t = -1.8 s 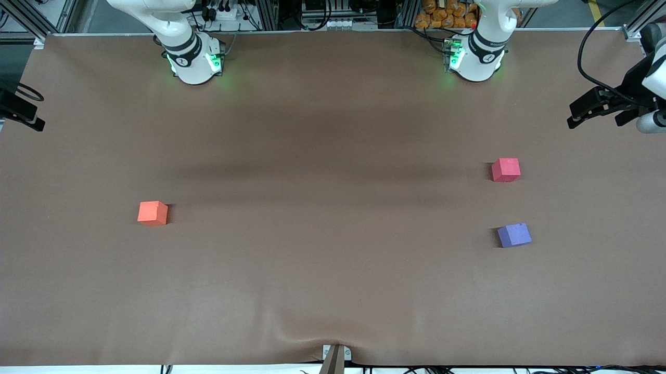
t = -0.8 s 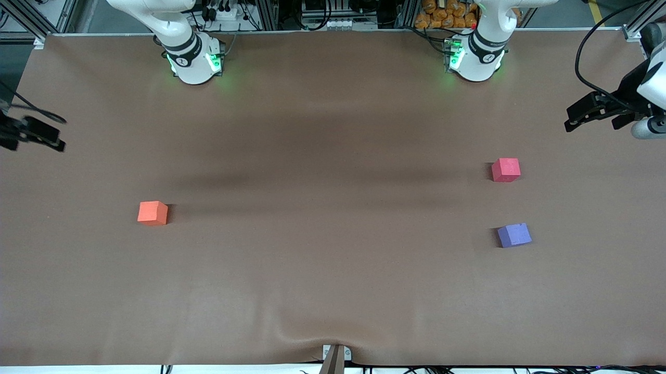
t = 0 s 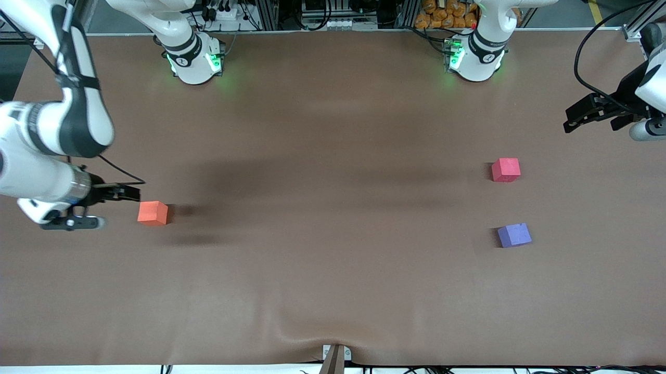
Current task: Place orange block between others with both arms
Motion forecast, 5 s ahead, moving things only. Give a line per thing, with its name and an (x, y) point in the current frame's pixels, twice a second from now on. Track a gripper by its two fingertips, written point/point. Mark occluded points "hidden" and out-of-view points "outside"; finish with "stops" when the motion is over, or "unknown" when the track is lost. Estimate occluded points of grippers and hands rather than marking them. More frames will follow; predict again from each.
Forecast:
orange block: (153, 213) (153, 213) (153, 213) (153, 213) (153, 213) (153, 214) (151, 226) (200, 214) (249, 202) (298, 190) (323, 185)
robot's right gripper: (104, 199)/(136, 198) (129, 216)/(158, 211) (128, 220)/(156, 215) (131, 219)/(158, 214) (139, 213)/(163, 210) (145, 212)/(159, 210) (139, 225)/(155, 221) (207, 224)/(222, 218) (247, 211)/(261, 206) (291, 185)/(306, 182) (320, 176)/(336, 176)

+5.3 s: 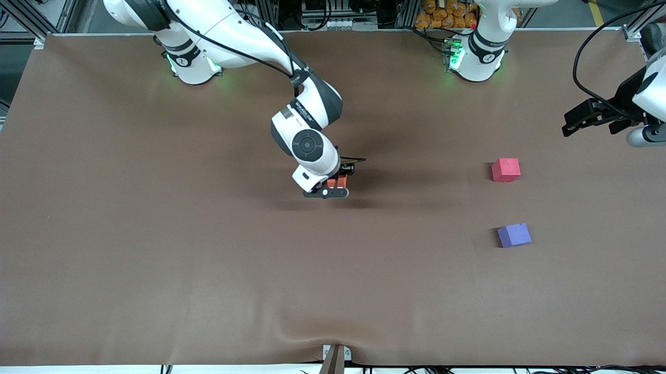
robot's left gripper: (565, 133)/(608, 130) (564, 134)/(607, 131) (551, 142)/(592, 140) (493, 152)/(533, 156) (392, 185)/(426, 191) (352, 195)/(383, 199) (331, 183)/(360, 185) (322, 179)/(349, 179) (321, 178)/(348, 178) (323, 178)/(347, 179) (327, 176)/(342, 176)
robot's right gripper: (329, 174)/(344, 174) (329, 177)/(343, 177) (323, 179)/(349, 179) (292, 190)/(322, 192) (248, 215)/(280, 213) (163, 229)/(198, 226) (55, 181)/(98, 177) (17, 133)/(64, 128) (17, 131)/(63, 128) (11, 128)/(57, 126) (14, 122)/(60, 119)

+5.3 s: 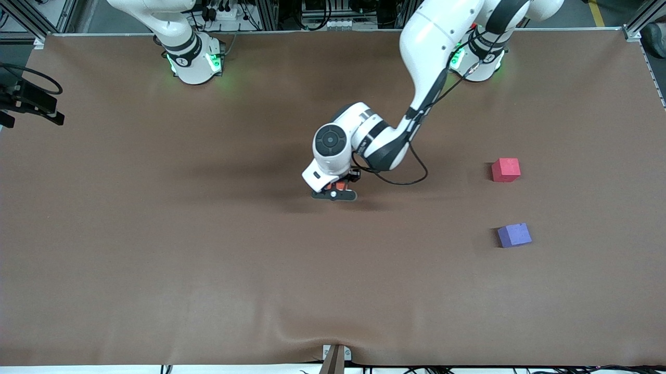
orange block: (337, 182) (404, 191) (473, 197) (499, 197) (512, 199) stops
robot's left gripper: (330, 180)/(345, 180) (389, 187)/(408, 185) (469, 189)/(488, 189) (505, 189)/(522, 189) (506, 194)/(522, 194) (508, 195)/(523, 195) (505, 196)/(520, 195) (504, 197)/(519, 197) (503, 198)/(518, 198) (500, 198)/(521, 198) (505, 204)/(534, 204)
robot's right gripper: (15, 123)/(61, 121) (17, 132)/(62, 130) (14, 134)/(59, 133) stops

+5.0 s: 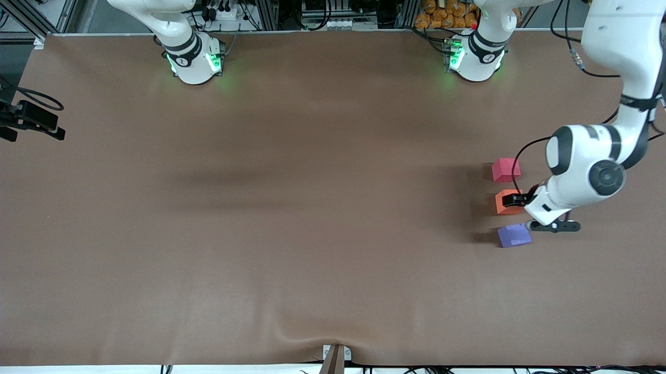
robot's left gripper: (507, 205)/(536, 205) (550, 194)/(586, 193) (577, 186)/(618, 183) (593, 182)/(636, 179) (596, 172)/(641, 169) (589, 168)/(633, 166) (586, 153)/(631, 151) (576, 136)/(619, 135) (568, 134)/(612, 133) stops

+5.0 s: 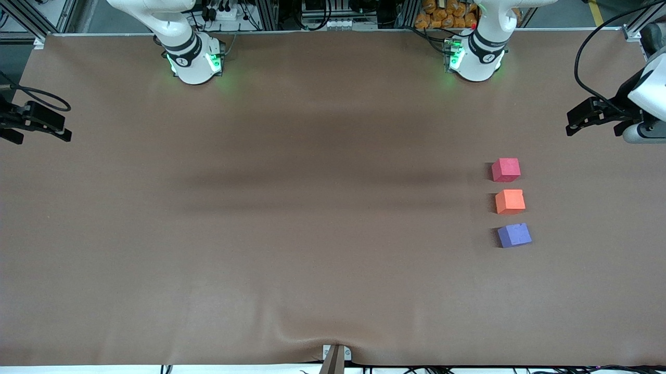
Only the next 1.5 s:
robot's right gripper: (24, 140)/(68, 137) (34, 140)/(78, 136) stops

